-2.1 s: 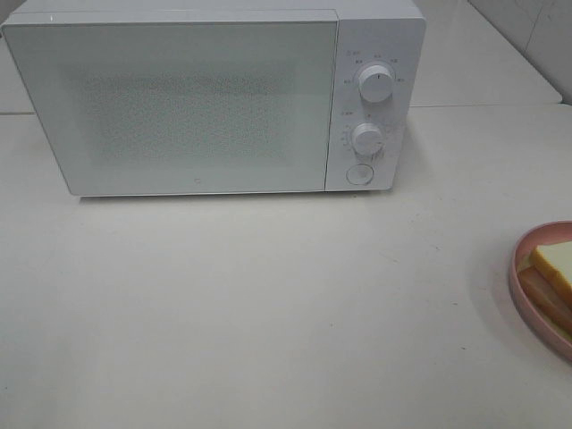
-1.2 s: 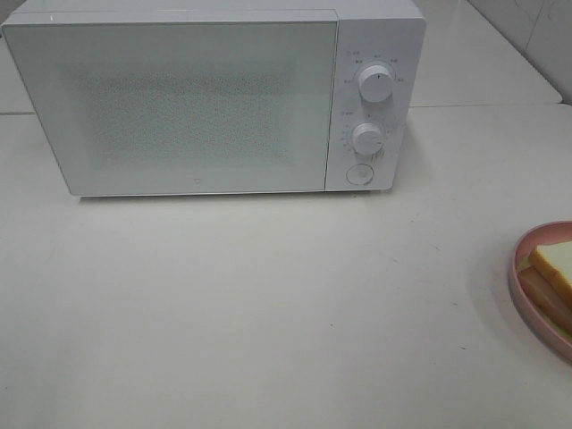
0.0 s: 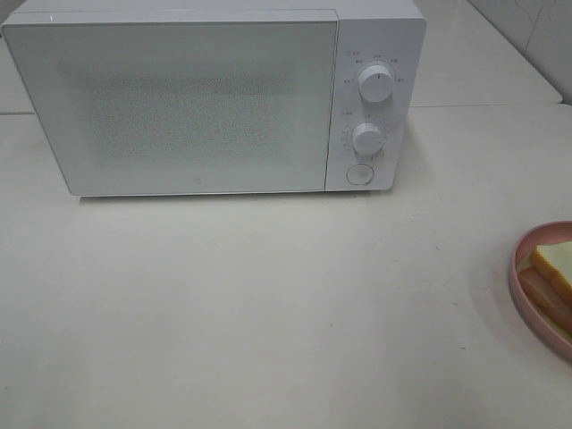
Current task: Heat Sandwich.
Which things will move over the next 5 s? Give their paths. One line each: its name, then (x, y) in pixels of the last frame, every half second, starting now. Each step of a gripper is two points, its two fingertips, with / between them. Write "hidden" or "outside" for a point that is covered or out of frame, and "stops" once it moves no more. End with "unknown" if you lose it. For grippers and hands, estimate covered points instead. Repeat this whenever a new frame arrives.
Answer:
black robot gripper: outside outside (522, 82)/(527, 84) (481, 121)/(486, 122) (434, 169)/(440, 170) (398, 202)/(404, 202) (388, 206)/(393, 208) (396, 203)/(400, 207) (405, 201)/(406, 207) (393, 197)/(394, 202) (381, 193)/(381, 198)

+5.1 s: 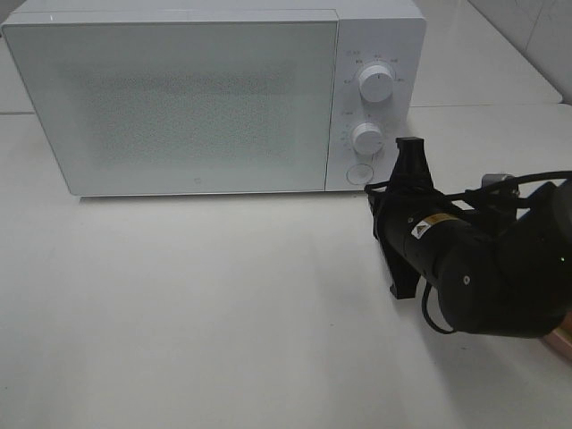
white microwave door: (181, 106) (181, 106) (181, 106) (181, 106) (169, 135) (125, 182) (73, 214) (64, 219) stops
black robot gripper: (379, 192)/(379, 198) (369, 180)/(369, 185) (362, 174)/(362, 179) (359, 171)/(359, 177) (358, 170)/(358, 176) (357, 170)/(357, 175) (358, 170)/(358, 176) (358, 175)/(358, 181) (353, 188)/(353, 194) (341, 208)/(344, 213) (355, 238)/(361, 243)

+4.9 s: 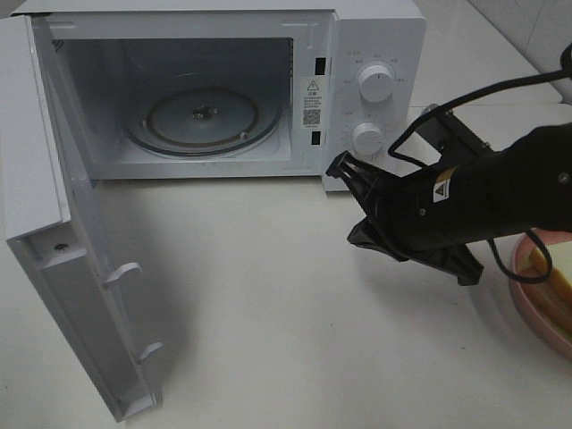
black robot gripper: (348, 236)/(352, 241) (391, 261)/(398, 258) (412, 300)/(440, 278) (429, 323)/(487, 279) (480, 330)/(537, 285) (490, 337)/(546, 292) (484, 343)/(541, 297) (477, 346)/(536, 301) (491, 344)/(534, 309) (522, 332)/(532, 321) (525, 331)/(535, 319)

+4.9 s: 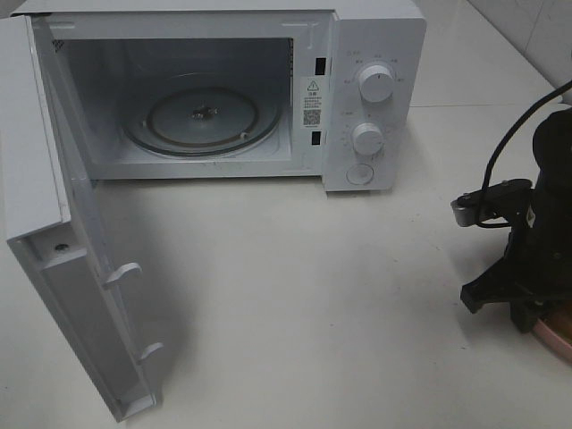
pink plate with sandwich: (570, 290) (570, 282) (565, 276) (546, 261) (515, 256) (485, 251) (448, 248) (392, 249) (350, 249) (312, 247) (297, 224)
black robot gripper: (524, 332)/(534, 321) (530, 324)/(540, 312) (518, 320)/(529, 308) (503, 310)/(514, 298) (483, 312)/(491, 297) (463, 315)/(467, 297) (441, 316)/(442, 295) (415, 311)/(414, 288) (402, 298)/(397, 277) (386, 282)/(377, 263) (374, 257)/(366, 240)

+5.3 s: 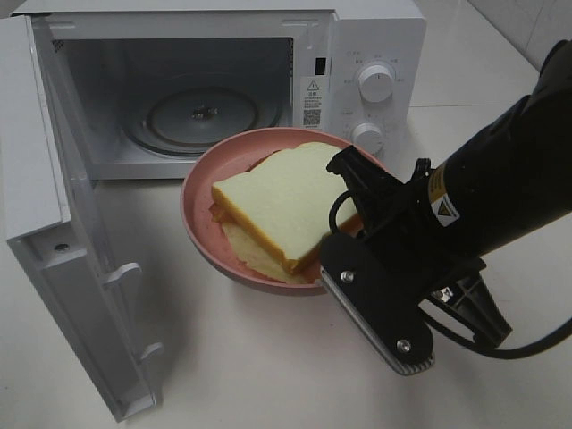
pink plate with sandwich: (288, 210) (278, 191) (241, 178) (209, 162) (192, 145) (188, 133) (188, 121) (194, 112) (205, 109) (217, 108) (201, 107)
black robot gripper: (367, 242)/(358, 226) (352, 223)/(343, 207) (309, 209)/(301, 194) (265, 193)/(259, 178) (233, 177)/(229, 163) (213, 167)/(210, 154) (199, 157)/(197, 144) (193, 148)/(192, 136) (198, 145)/(197, 132) (208, 143)/(207, 131) (203, 145)/(202, 132)

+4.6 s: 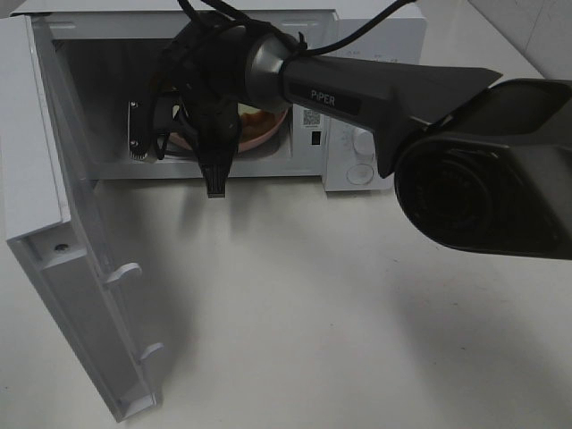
pink plate with sandwich: (217, 108) (198, 107) (195, 114) stops
black robot gripper: (208, 144)/(207, 131) (202, 145)/(200, 132) (198, 151)/(197, 132) (197, 172)/(194, 118) (208, 178)/(205, 113) (237, 195)/(231, 122) (266, 215)/(257, 138) (313, 237)/(306, 155) (372, 245)/(388, 173) (430, 254)/(469, 191) (466, 259)/(518, 201)

